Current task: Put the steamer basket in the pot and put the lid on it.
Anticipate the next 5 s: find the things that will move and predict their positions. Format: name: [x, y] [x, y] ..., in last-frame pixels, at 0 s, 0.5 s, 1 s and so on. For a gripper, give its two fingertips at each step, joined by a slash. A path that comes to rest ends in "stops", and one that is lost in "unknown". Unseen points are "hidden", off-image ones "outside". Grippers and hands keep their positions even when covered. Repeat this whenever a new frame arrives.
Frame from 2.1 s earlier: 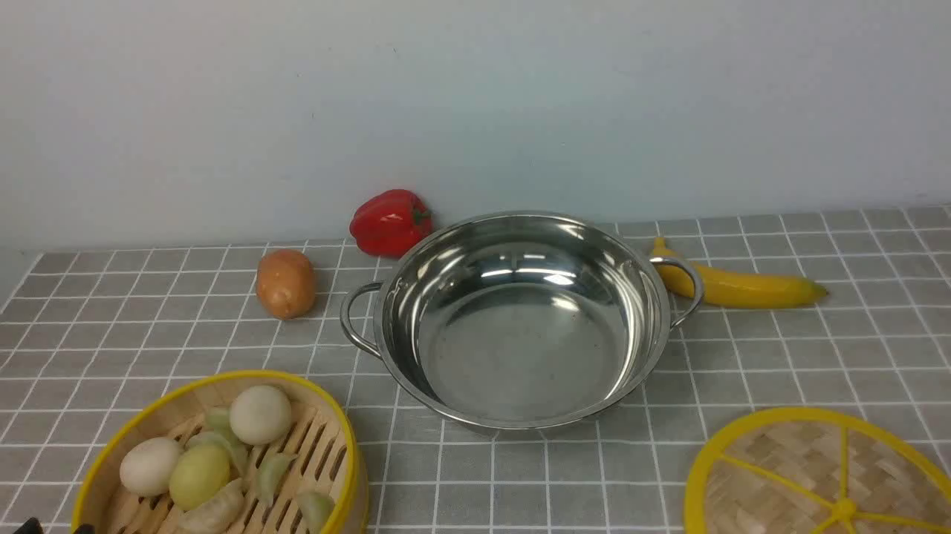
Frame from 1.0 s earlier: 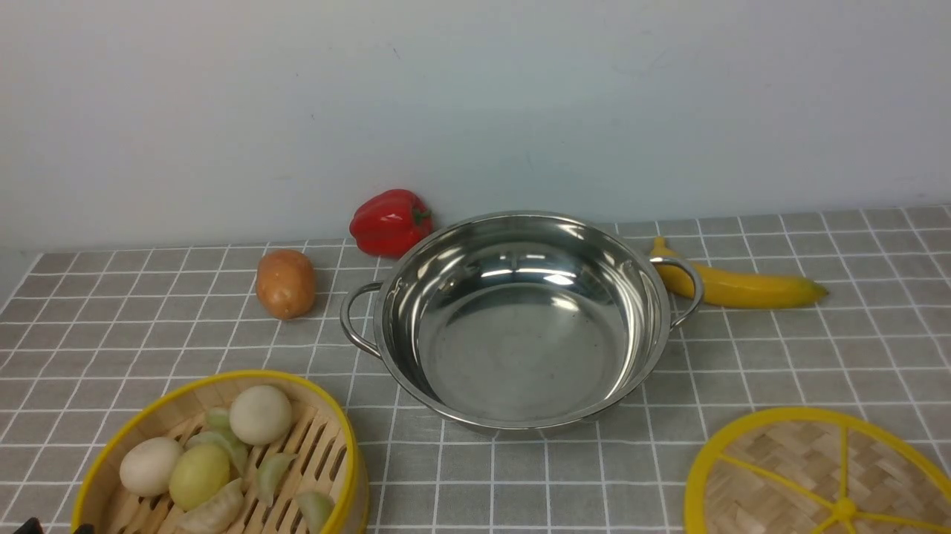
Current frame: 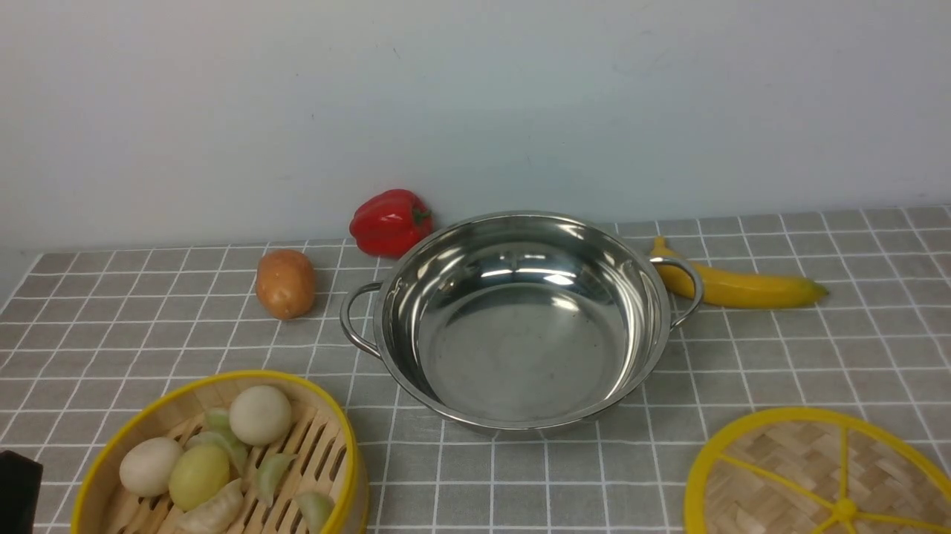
yellow-rimmed bamboo steamer basket with dumplings: [220, 487] [220, 487] [220, 487] [220, 487] [220, 487] [220, 487] [220, 487] [220, 487] [218, 485] [213, 482] [198, 464]
robot's left gripper: outside/[21, 467] [40, 475]/[73, 469] [244, 437]/[274, 439] [329, 435]/[354, 425] [352, 469]/[382, 466] [334, 462]/[369, 458] [334, 482]/[368, 480] [336, 479]/[369, 478] [343, 483]/[365, 483] [359, 485]/[364, 485] [331, 501]/[337, 502]

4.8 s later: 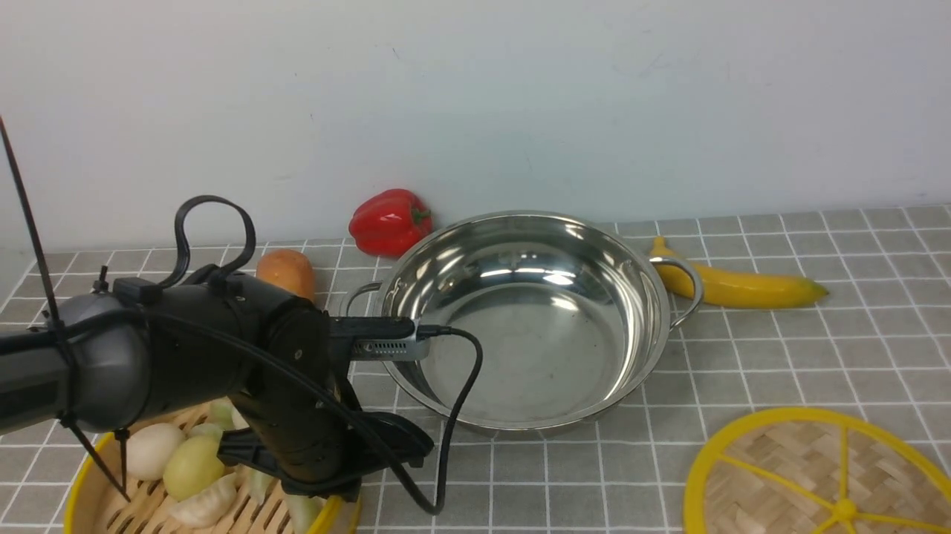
yellow-rimmed bamboo steamer basket with dumplings: [212, 481] [176, 440] [184, 364] [281, 290] [387, 285] [455, 279] [503, 281] [514, 287] [517, 317] stops
robot's left gripper: [350, 489]/[356, 489] [301, 482]/[309, 484] [275, 413]/[282, 417] [346, 320]/[351, 326] [414, 323]/[417, 330] [469, 346]/[471, 354] [514, 358]/[515, 366] [532, 368]/[534, 375] [542, 394]/[543, 401] [544, 392]/[546, 399] [548, 363]/[557, 400]

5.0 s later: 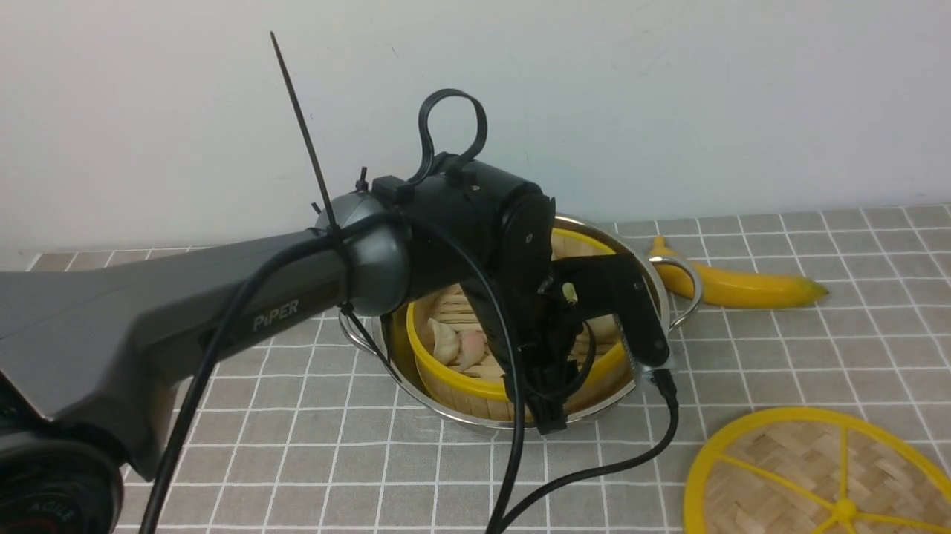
robot's left gripper: [548, 363]/[557, 400] [538, 355]/[553, 407] [517, 301]/[538, 357] [533, 134]/[553, 174] [367, 36]/[391, 55] outside outside outside outside stops

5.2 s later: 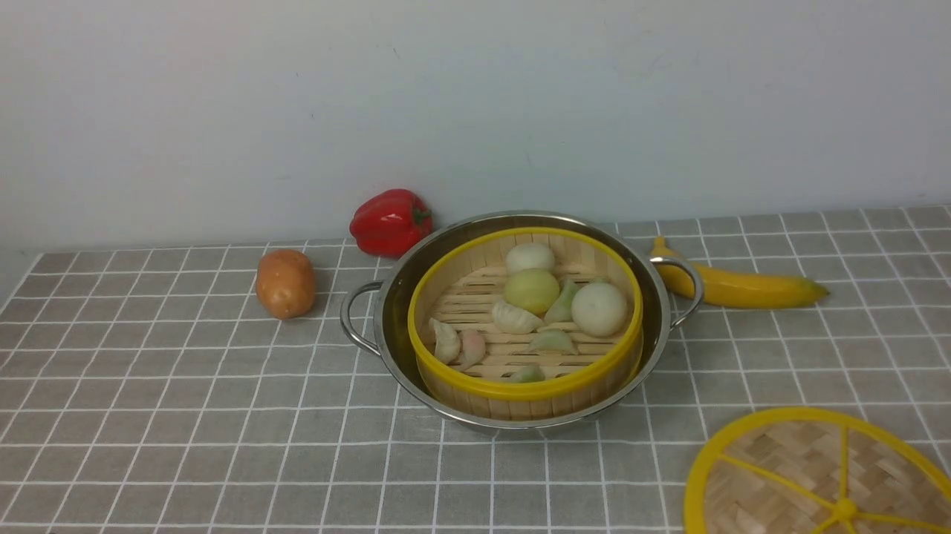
yellow-rimmed woven bamboo lid: [837, 515] [837, 515] [837, 515] [837, 515] [837, 515] [837, 515] [837, 515] [837, 515] [840, 515] [848, 516] [788, 415]
robot's right gripper: outside outside outside outside outside/[893, 530] [834, 505]/[857, 473] [850, 512]/[876, 484] [828, 530]/[852, 504] [839, 525]/[849, 513] [856, 521]/[865, 508] [806, 398]/[814, 384]

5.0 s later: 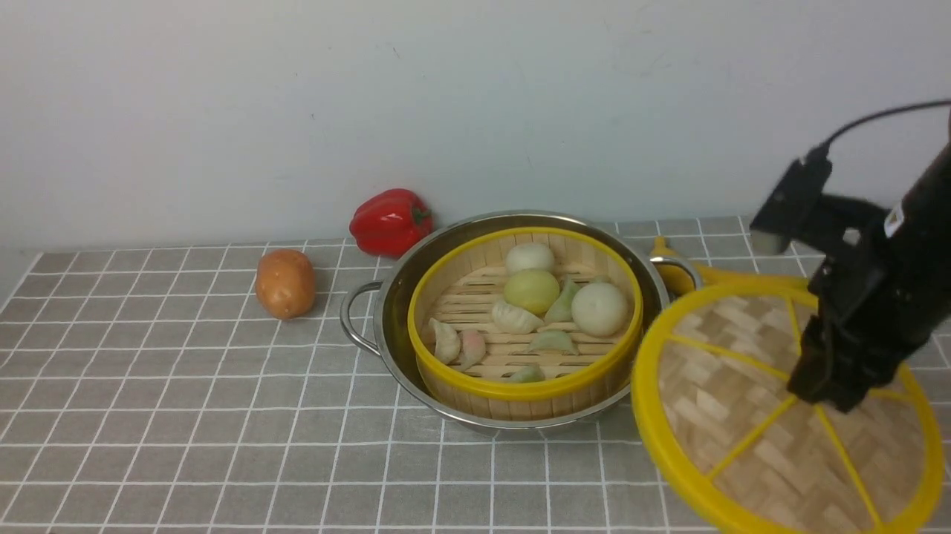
yellow-rimmed woven bamboo lid: [788, 415] [792, 323] [701, 293] [609, 263] [537, 226] [542, 163] [517, 182] [530, 269] [525, 317] [525, 280] [535, 256]
robot's right gripper: [806, 398]/[814, 384] [808, 299]/[818, 285] [753, 158]/[763, 143] [619, 168]/[625, 154] [541, 224]/[543, 208] [560, 149]/[569, 133] [541, 150]/[558, 143] [558, 258]/[576, 253] [546, 293]/[562, 286] [547, 236]/[560, 225] [561, 234]/[574, 223]

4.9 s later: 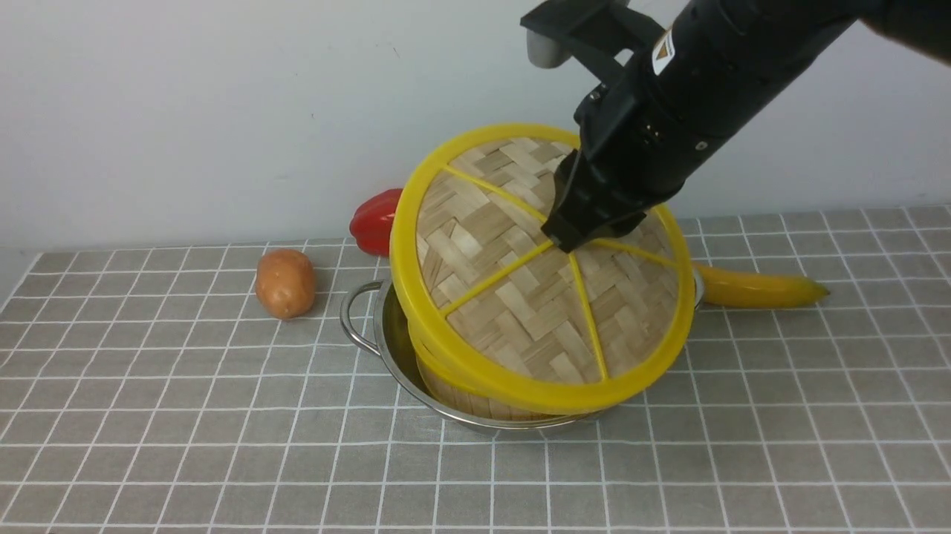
yellow-rimmed woven bamboo lid: [542, 268] [516, 227] [537, 266] [551, 310] [509, 307] [516, 296] [530, 295] [544, 293] [571, 287] [587, 256] [545, 234]
robot's right gripper: [560, 235]/[573, 224] [522, 196]/[535, 185] [539, 225]/[551, 214] [568, 274]/[582, 266] [525, 267]/[539, 259] [517, 261]/[531, 253] [512, 183]/[527, 174] [532, 129]/[547, 120] [603, 261]/[618, 251] [623, 238]/[638, 227] [540, 205]/[551, 193]

